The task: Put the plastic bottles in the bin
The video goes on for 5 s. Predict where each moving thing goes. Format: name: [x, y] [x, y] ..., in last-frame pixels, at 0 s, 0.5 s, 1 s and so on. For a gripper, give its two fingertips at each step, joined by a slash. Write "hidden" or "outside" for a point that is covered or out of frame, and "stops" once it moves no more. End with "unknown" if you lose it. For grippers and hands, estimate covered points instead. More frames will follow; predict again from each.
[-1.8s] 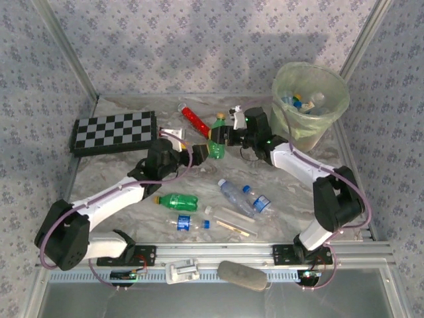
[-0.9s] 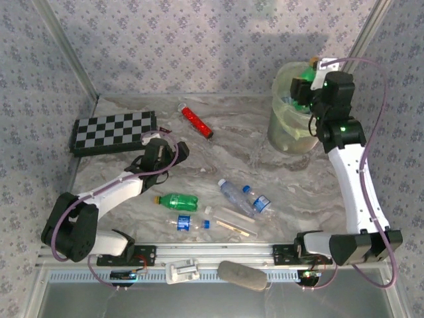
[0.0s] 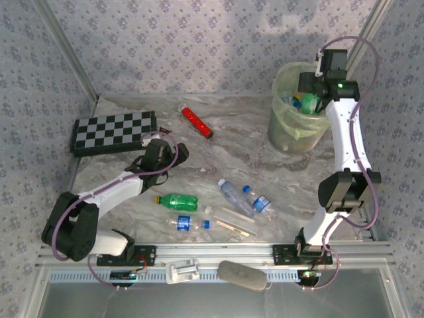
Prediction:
clear bluish bottle with white cap: [237, 198] [237, 198] [237, 198] [237, 198] [237, 198] [237, 198] [236, 197] [236, 195] [233, 175] [240, 123] [282, 80]
robot's left gripper: [164, 160]/[183, 149] [163, 159]/[181, 148] [154, 158]/[172, 146] [152, 158]/[169, 145] [153, 160]/[169, 147] [152, 160]/[168, 147] [152, 161]/[168, 147] [151, 160]/[168, 147] [149, 160]/[166, 146] [151, 158]/[168, 145] [167, 153]/[185, 145]
robot's right gripper: [307, 81]/[330, 82] [298, 71]/[328, 71] [245, 119]/[268, 113] [216, 173]/[233, 164] [222, 192]/[236, 182] [223, 194]/[237, 185] [222, 195]/[235, 186] [223, 193]/[234, 186] [218, 166]/[229, 161] [228, 107]/[239, 105] [281, 64]/[295, 63]

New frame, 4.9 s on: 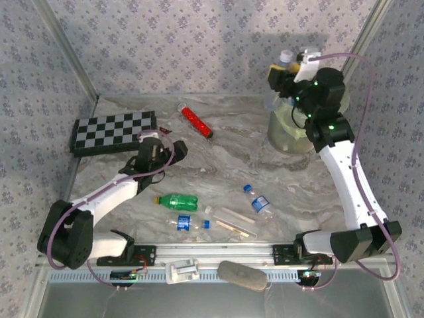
clear bluish bottle with white cap: [278, 81] [314, 72] [311, 85] [305, 92] stops
water bottle with blue label and cap: [260, 203] [260, 203] [260, 203] [260, 203] [260, 203] [260, 203] [260, 203] [260, 203] [260, 203] [258, 197] [252, 162]
robot's left gripper: [164, 155]/[183, 146] [179, 150]/[199, 146] [179, 153]/[199, 149] [178, 154]/[198, 150] [164, 154]/[184, 146] [152, 160]/[170, 148] [159, 162]/[177, 152] [170, 157]/[188, 147] stops
robot's right gripper: [273, 67]/[287, 66] [315, 53]/[331, 54] [309, 72]/[325, 72] [300, 75]/[327, 75] [279, 75]/[307, 74] [232, 141]/[253, 136] [234, 186]/[257, 180] [247, 204]/[268, 197] [251, 206]/[268, 202] [252, 206]/[264, 203] [242, 174]/[253, 172]

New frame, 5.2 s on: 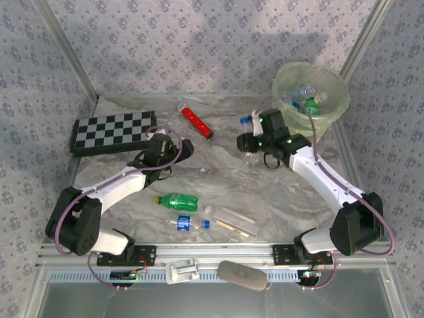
water bottle with blue label and cap: [250, 142] [271, 91] [303, 81] [327, 89] [325, 102] [325, 105] stops
clear square bottle with cream label: [233, 221] [233, 221] [233, 221] [233, 221] [233, 221] [233, 221] [233, 221] [233, 221] [233, 221] [232, 220] [229, 196]
robot's left gripper: [170, 154]/[189, 145] [169, 154]/[188, 145] [170, 155]/[189, 146] [170, 155]/[189, 146] [170, 155]/[189, 146] [164, 158]/[183, 148] [158, 162]/[176, 150] [157, 161]/[175, 147] stops
robot's right gripper: [239, 142]/[250, 141] [259, 86]/[271, 84] [310, 78]/[324, 79] [321, 85]/[335, 89] [315, 79]/[341, 86] [251, 110]/[274, 106] [214, 189]/[230, 175] [214, 222]/[228, 203] [221, 229]/[232, 211] [225, 225]/[231, 215] [219, 199]/[227, 191]

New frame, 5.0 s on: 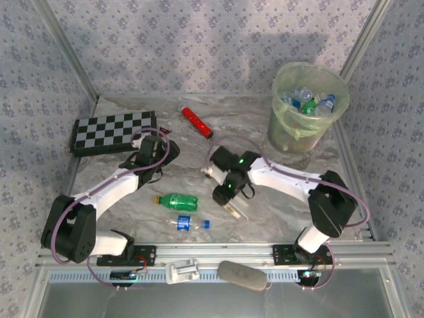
clear square bottle with cream label: [229, 196] [231, 121] [271, 80] [319, 71] [319, 76] [308, 78] [303, 84] [308, 83] [312, 83] [314, 85] [316, 86]
robot's left gripper: [156, 161]/[173, 148] [158, 158]/[176, 146] [165, 156]/[184, 146] [167, 154]/[187, 146] [167, 154]/[187, 145] [167, 154]/[187, 146] [167, 155]/[187, 147] [164, 154]/[184, 145] [164, 154]/[184, 145] [162, 156]/[182, 147] [151, 172]/[172, 159]
robot's right gripper: [219, 200]/[227, 192] [223, 121]/[233, 115] [266, 75]/[280, 69] [316, 63]/[333, 61] [318, 73]/[335, 70] [305, 81]/[329, 76] [295, 67]/[323, 65] [276, 65]/[301, 64] [293, 74]/[319, 73] [295, 76]/[322, 77] [272, 87]/[297, 88]

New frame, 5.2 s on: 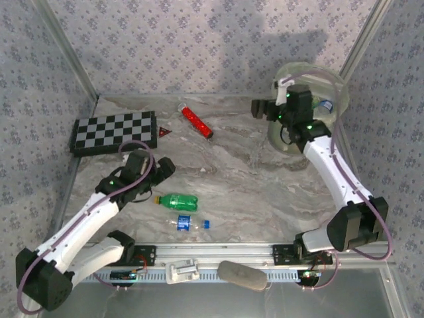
green bottle with yellow cap: [178, 202] [178, 202] [177, 204] [177, 206] [178, 197] [183, 169] [190, 156] [195, 157] [196, 156] [200, 152] [218, 132]
water bottle with blue label and cap: [187, 223] [187, 223] [186, 228] [185, 233] [184, 237] stops
robot's left gripper: [151, 180]/[170, 166] [155, 205]/[172, 188] [159, 209]/[174, 190] [161, 206]/[171, 193] [163, 198]/[169, 190] [166, 163]/[171, 156] [173, 148]/[178, 143] [181, 145]/[185, 140] [185, 145]/[188, 140] [185, 145]/[190, 138] [168, 139]/[180, 125]
robot's right gripper: [256, 102]/[280, 101] [228, 135]/[251, 129] [227, 136]/[250, 128] [227, 136]/[250, 128] [224, 139]/[247, 130] [210, 153]/[228, 140] [194, 160]/[209, 146] [190, 167]/[203, 152] [192, 167]/[205, 152] [195, 165]/[202, 156] [212, 149]/[220, 141]

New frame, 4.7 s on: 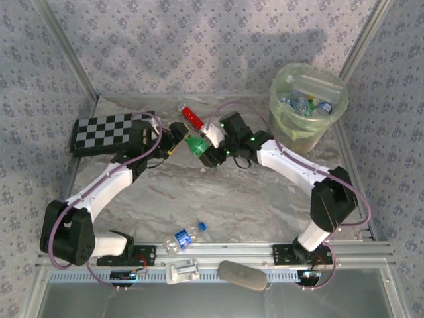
green bottle with yellow cap: [201, 150] [243, 116] [289, 92] [302, 89] [296, 98] [292, 95] stops
water bottle with blue label and cap: [184, 238] [184, 238] [184, 238] [184, 238] [184, 238] [184, 238] [184, 238] [184, 238] [179, 236] [177, 235] [183, 181]
robot's left gripper: [176, 144]/[187, 129] [161, 146]/[177, 134] [171, 147]/[192, 140] [174, 149]/[196, 145] [171, 151]/[193, 147] [170, 156]/[193, 155] [176, 191]/[198, 197] [173, 222]/[193, 235] [172, 225]/[188, 236] [175, 223]/[186, 230] [179, 171]/[191, 170]
robot's right gripper: [201, 158]/[209, 150] [248, 110]/[260, 105] [293, 100]/[308, 100] [299, 93]/[313, 93] [290, 90]/[318, 89] [273, 97]/[301, 96] [236, 132]/[259, 128] [232, 133]/[255, 129] stops

